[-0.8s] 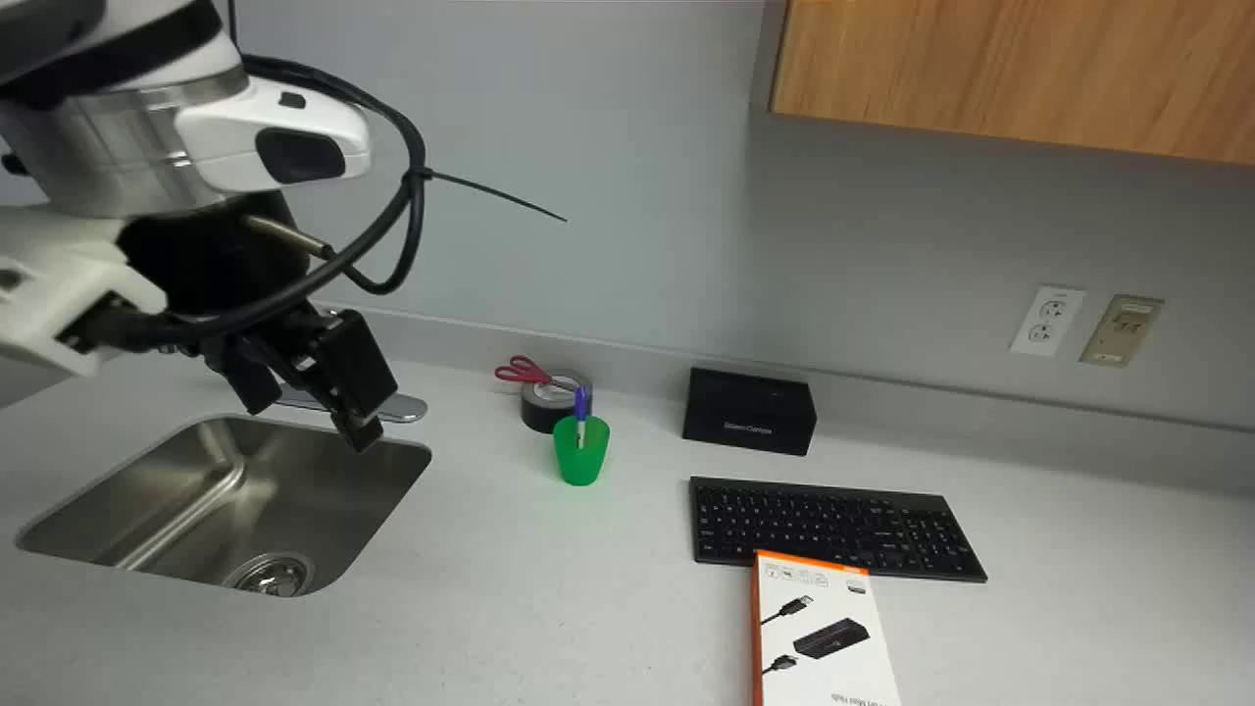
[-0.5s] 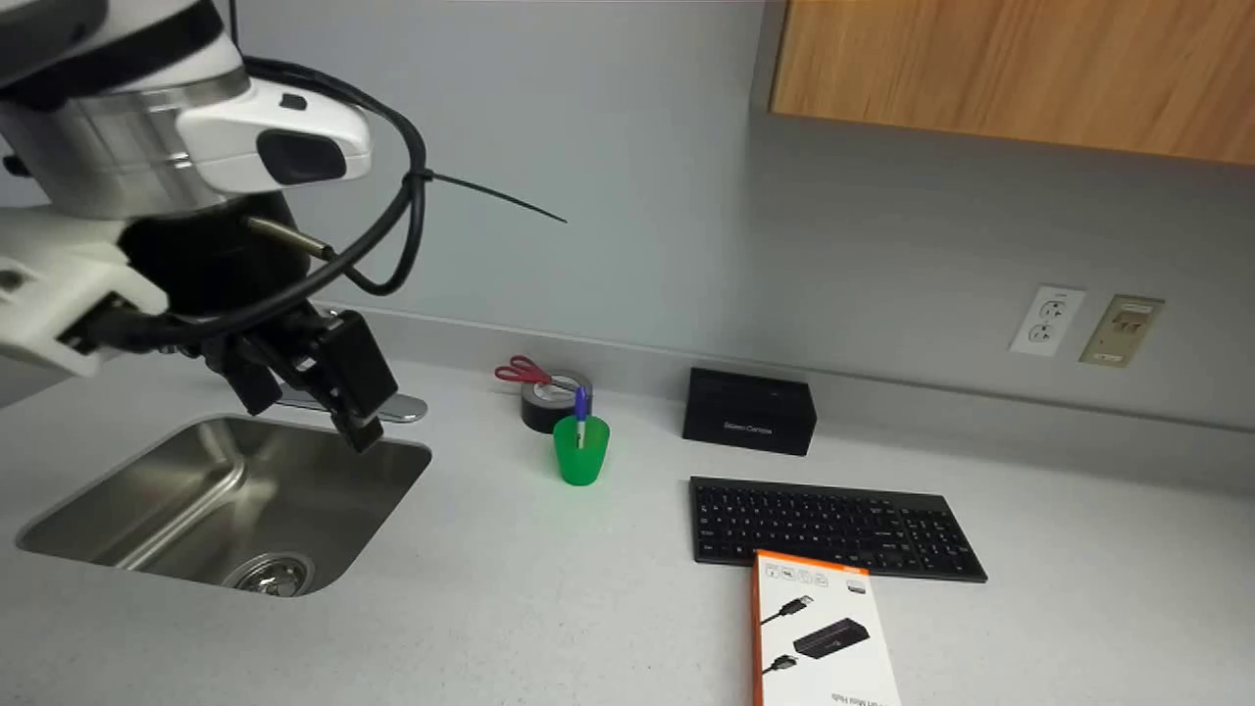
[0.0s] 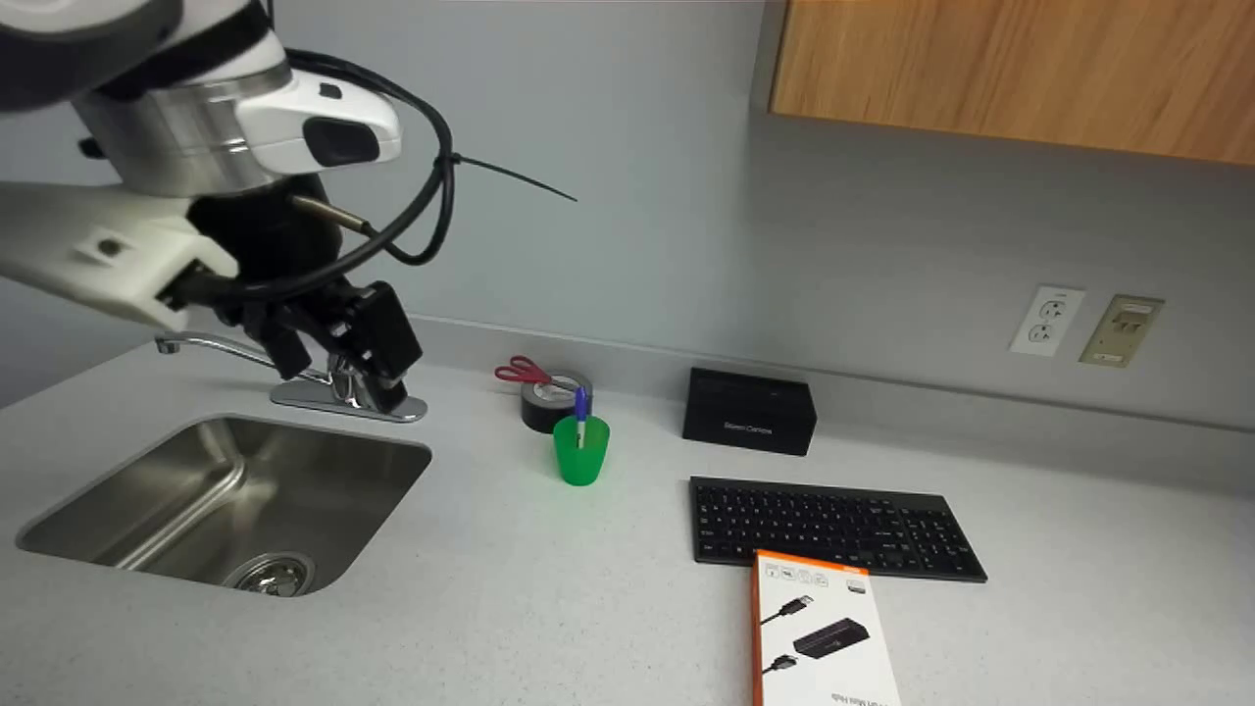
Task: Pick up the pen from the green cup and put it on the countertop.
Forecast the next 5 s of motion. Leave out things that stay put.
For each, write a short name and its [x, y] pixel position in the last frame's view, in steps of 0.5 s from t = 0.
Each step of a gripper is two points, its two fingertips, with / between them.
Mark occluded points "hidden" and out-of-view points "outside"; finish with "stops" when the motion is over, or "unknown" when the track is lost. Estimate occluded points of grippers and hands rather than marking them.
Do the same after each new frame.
green cup: [580, 449] [580, 449] [580, 449] [580, 449] [580, 449] [580, 449] [580, 449] [580, 449] [579, 449] [566, 446] [555, 444]
gripper: [394, 399]/[305, 369] [496, 386]/[428, 361] [523, 385]/[460, 360] [523, 387]/[460, 362] [558, 389]/[500, 365] [601, 398]/[549, 376] [603, 395]/[552, 374] [597, 400]/[548, 379] [605, 413]/[558, 394] [594, 413]/[569, 402] [591, 407]/[583, 403]

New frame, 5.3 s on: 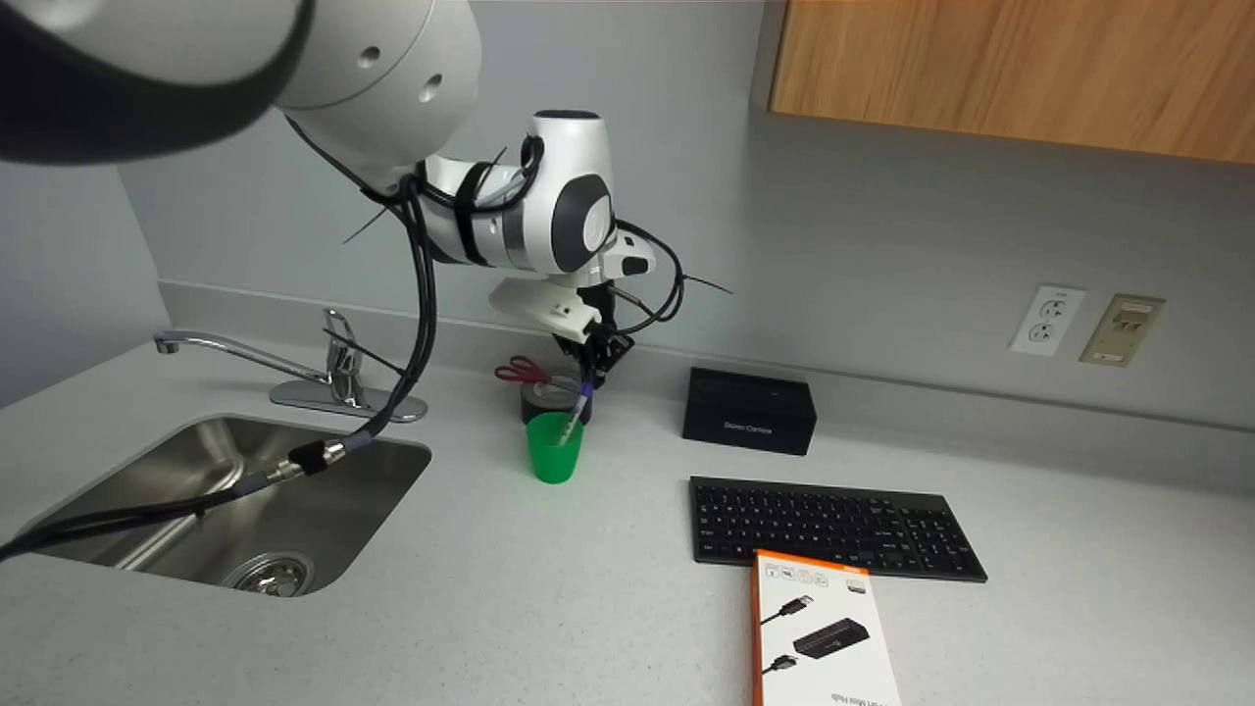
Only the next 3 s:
blue-capped marker pen: [575, 414] [557, 361] [506, 405] [477, 473] [477, 493] [491, 498] [496, 500]
gripper: [597, 385]/[589, 382] [580, 326]/[571, 323] [528, 366]/[519, 363] [497, 453]/[488, 451] [500, 452]/[483, 450] [518, 438]/[467, 432] [523, 429]/[465, 422]

